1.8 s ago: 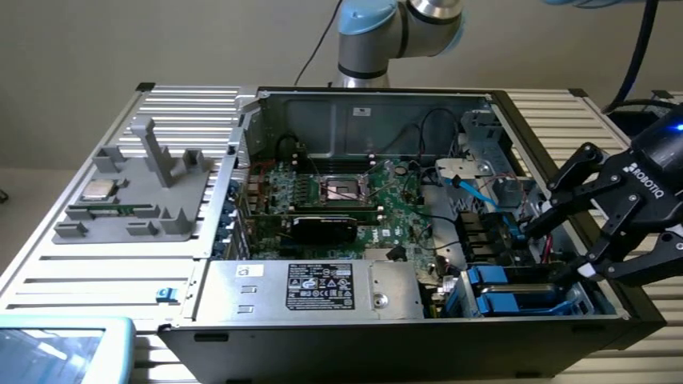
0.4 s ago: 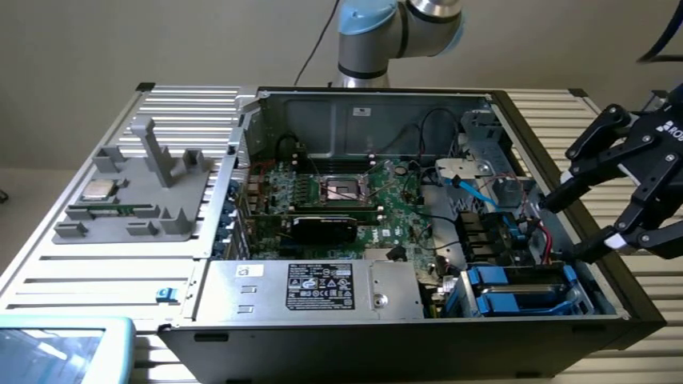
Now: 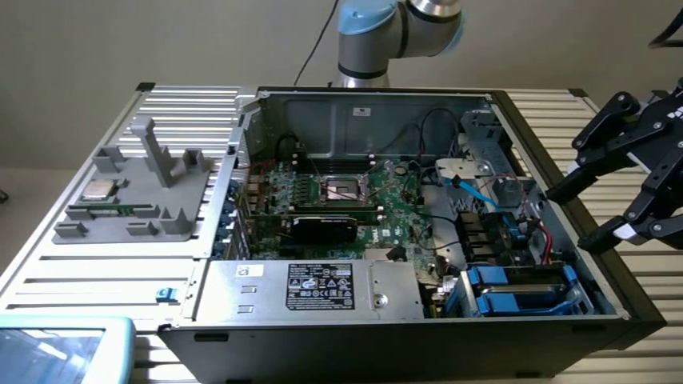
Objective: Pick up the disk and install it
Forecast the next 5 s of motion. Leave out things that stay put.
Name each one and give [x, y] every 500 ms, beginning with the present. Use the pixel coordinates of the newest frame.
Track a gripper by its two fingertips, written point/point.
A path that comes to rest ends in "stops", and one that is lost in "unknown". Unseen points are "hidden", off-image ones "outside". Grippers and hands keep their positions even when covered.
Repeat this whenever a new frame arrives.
gripper: [587, 246]/[556, 201] [587, 246]/[556, 201] [587, 246]/[556, 201] [587, 246]/[555, 201] [582, 248]/[552, 203] [584, 251]/[554, 206] [588, 256]/[557, 210] [588, 261]/[556, 216] [587, 263]/[555, 218] [577, 264]/[546, 219] [578, 270]/[546, 225]

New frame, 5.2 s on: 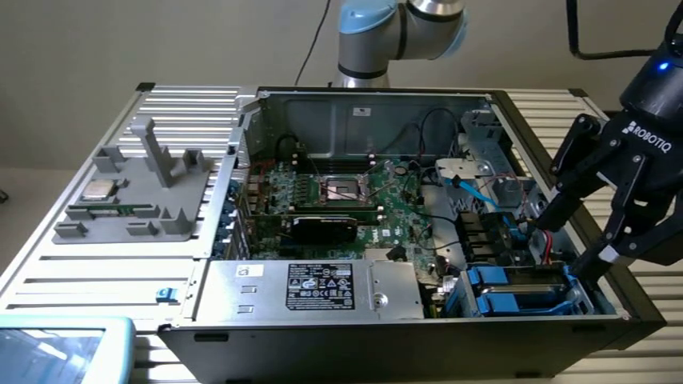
gripper: [581, 273]/[548, 229] [589, 273]/[554, 230] [597, 267]/[562, 226] [595, 267]/[561, 226] [589, 269]/[555, 228] [593, 273]/[559, 232] [593, 273]/[559, 232] [583, 273]/[551, 232] [571, 273]/[541, 232] [561, 269]/[533, 229] [560, 268]/[531, 228]

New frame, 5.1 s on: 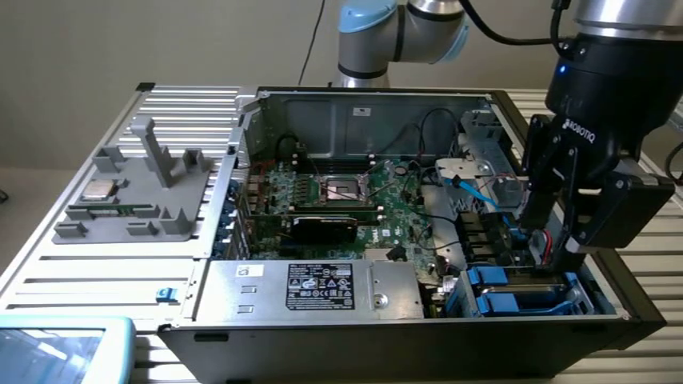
gripper: [561, 267]/[532, 228] [566, 265]/[537, 227] [561, 264]/[533, 226] [552, 265]/[525, 228] [547, 267]/[520, 230] [542, 269]/[516, 232] [538, 268]/[517, 237] [538, 266]/[516, 235] [539, 265]/[518, 236] [539, 262]/[521, 237] [541, 261]/[524, 235]

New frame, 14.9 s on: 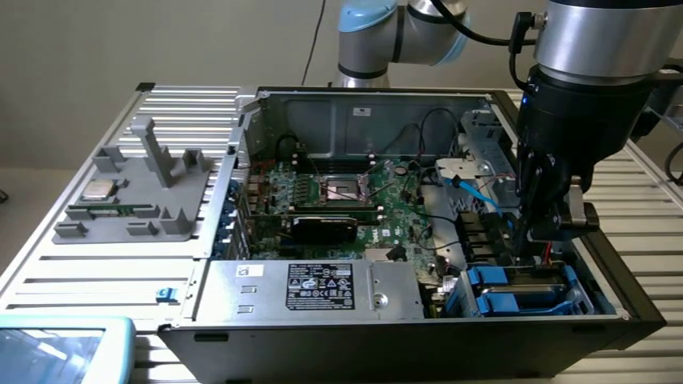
gripper: [527, 250]/[526, 246] [527, 250]/[526, 246] [527, 250]/[525, 246] [525, 250]/[523, 246] [526, 252]/[524, 248] [529, 258]/[527, 254] [530, 258]/[528, 254] [531, 258]/[528, 254] [536, 258]/[534, 254] [540, 260]/[538, 256] [537, 265]/[534, 261]

